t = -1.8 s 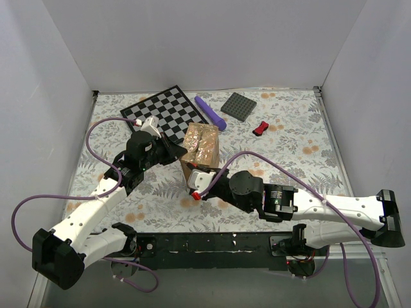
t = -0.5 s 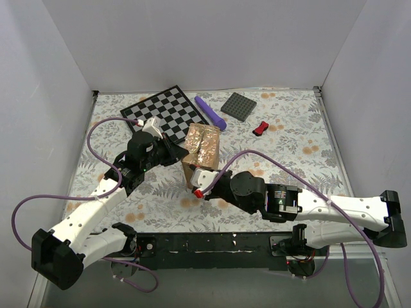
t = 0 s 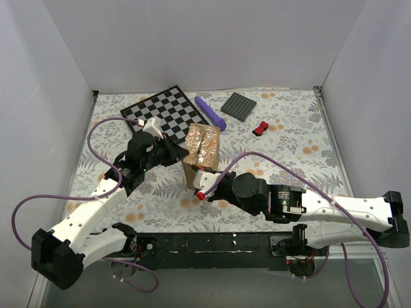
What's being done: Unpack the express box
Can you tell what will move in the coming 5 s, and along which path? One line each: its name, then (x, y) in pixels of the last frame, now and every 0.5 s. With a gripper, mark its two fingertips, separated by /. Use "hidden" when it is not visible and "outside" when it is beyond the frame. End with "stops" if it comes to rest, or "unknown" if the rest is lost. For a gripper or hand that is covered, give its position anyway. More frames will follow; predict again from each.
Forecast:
red and black utility knife: (205, 170) (209, 171) (214, 171) (219, 155) (226, 135) (245, 116) hidden (221, 101) (211, 109) (217, 118) (222, 127)
robot's left gripper: (185, 151)/(186, 151) (184, 151)/(186, 150) (183, 150)/(184, 149) (183, 150)/(185, 149) (177, 142)/(189, 138) (167, 157)/(176, 152) (166, 159)/(178, 155) (180, 172)/(181, 172) (189, 191)/(190, 191) (191, 181)/(193, 180) (181, 167)/(187, 164)
robot's right gripper: (203, 174)/(205, 170) (211, 176)/(213, 172) (226, 177)/(227, 173) (231, 167)/(233, 163) (230, 148)/(234, 145) (249, 123)/(253, 122) (236, 113)/(240, 111) (224, 109)/(228, 108) (214, 118)/(217, 116) (220, 127)/(224, 125) (226, 135)/(229, 133)

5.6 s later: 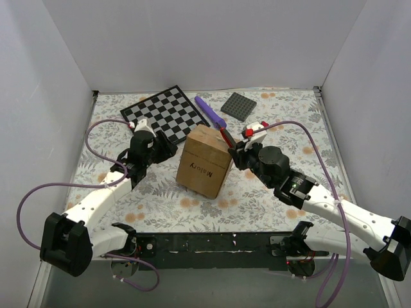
taped cardboard box: (205, 161) (201, 162) (196, 164) (196, 164) (199, 170) (200, 173) (200, 173) (200, 171) (201, 169) (204, 165) (206, 162)
red and black utility knife: (228, 139) (216, 144) (208, 148) (224, 138) (229, 129) (225, 121) (217, 122) (217, 132) (222, 139) (229, 141) (237, 142)
robot's left gripper: (167, 150)/(176, 147) (163, 160)/(171, 156) (159, 166)/(167, 162) (160, 167)/(168, 162) (171, 176)/(174, 174) (154, 174)/(157, 171) (185, 188)/(186, 188) (192, 193)/(193, 193) (185, 189)/(186, 189) (187, 174)/(188, 174) (173, 157)/(183, 152)
robot's right gripper: (230, 148)/(234, 146) (218, 150)/(222, 148) (212, 158)/(216, 156) (226, 147)/(230, 145) (246, 134)/(250, 134) (227, 130)/(230, 129) (219, 129)/(222, 128) (220, 140)/(223, 139) (217, 158)/(220, 156) (217, 160)/(220, 158) (236, 154)/(240, 153)

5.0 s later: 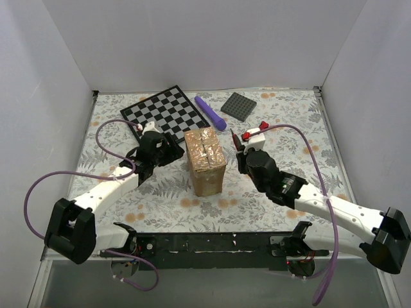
red and black utility knife: (237, 142) (228, 136) (211, 151) (208, 153) (207, 155) (207, 156) (207, 159) (205, 159) (205, 159) (202, 145) (204, 140)
robot's left gripper: (171, 155)/(182, 150) (176, 125)/(189, 121) (193, 131)/(197, 136) (201, 145)/(200, 153) (201, 145)/(200, 151) (200, 148)/(200, 150) (202, 145)/(199, 151) (202, 147)/(199, 151) (201, 150)/(200, 151) (188, 135)/(187, 137) (190, 133)/(189, 134)
robot's right gripper: (239, 153)/(242, 152) (233, 139)/(237, 137) (211, 160)/(213, 158) (210, 158)/(211, 156) (208, 161)/(210, 159) (208, 162)/(209, 160) (208, 164)/(209, 162) (206, 165)/(207, 162) (205, 165)/(207, 162) (209, 153)/(216, 147) (204, 142)/(210, 136)

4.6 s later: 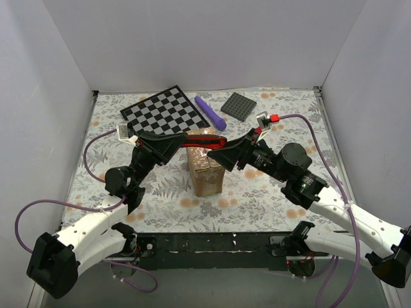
red and black utility knife: (202, 141) (204, 139) (202, 142) (221, 141) (239, 140) (243, 151) hidden hidden (219, 173) stops
robot's left gripper: (186, 133)/(186, 134) (190, 135)/(190, 135) (192, 134)/(192, 135) (187, 134)/(189, 135) (162, 141)/(174, 135) (177, 158)/(196, 152) (184, 156)/(199, 152) (187, 153)/(196, 151) (182, 149)/(195, 147) (184, 147)/(193, 145) (186, 150)/(190, 149)
robot's right gripper: (208, 151)/(215, 145) (202, 141)/(208, 135) (200, 134)/(201, 132) (215, 130)/(216, 129) (250, 123)/(254, 122) (243, 144)/(247, 143) (227, 163)/(231, 161) (215, 170)/(219, 168) (217, 167)/(220, 165) stops

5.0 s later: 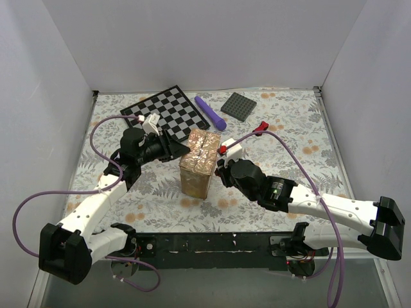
red and black utility knife: (220, 173) (220, 173) (226, 160) (209, 164) (195, 167) (192, 169) (191, 169) (193, 170) (196, 171) (198, 173) (203, 174)
robot's right gripper: (218, 168)/(221, 165) (217, 169)/(220, 167) (221, 156)/(225, 153) (214, 145)/(217, 141) (189, 164)/(191, 160) (183, 166)/(185, 162) (183, 165)/(185, 161) (182, 166)/(185, 161) (186, 167)/(188, 162) (193, 169)/(195, 165) (198, 172)/(201, 167)

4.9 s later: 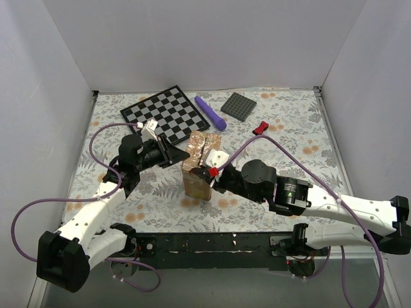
taped cardboard box: (201, 165) (203, 165) (205, 164) (205, 164) (204, 164) (207, 166) (209, 166) (213, 166) (214, 166) stops
red and black utility knife: (203, 174) (206, 176) (211, 176) (210, 176) (209, 176) (207, 177) (208, 178) (215, 178) (220, 178) (226, 178) (231, 176)
robot's left gripper: (186, 154)/(188, 153) (188, 154)/(190, 153) (190, 154)/(191, 153) (185, 153)/(191, 149) (189, 156)/(193, 153) (193, 157)/(194, 157) (195, 157)/(196, 157) (198, 157)/(199, 157) stops
robot's right gripper: (198, 171)/(200, 167) (201, 174)/(203, 170) (206, 175)/(208, 170) (206, 175)/(207, 170) (202, 173)/(204, 168) (201, 174)/(203, 169) (203, 174)/(204, 169) (211, 176)/(212, 171) (216, 176)/(217, 171) (222, 176)/(223, 172) (225, 174)/(227, 170)

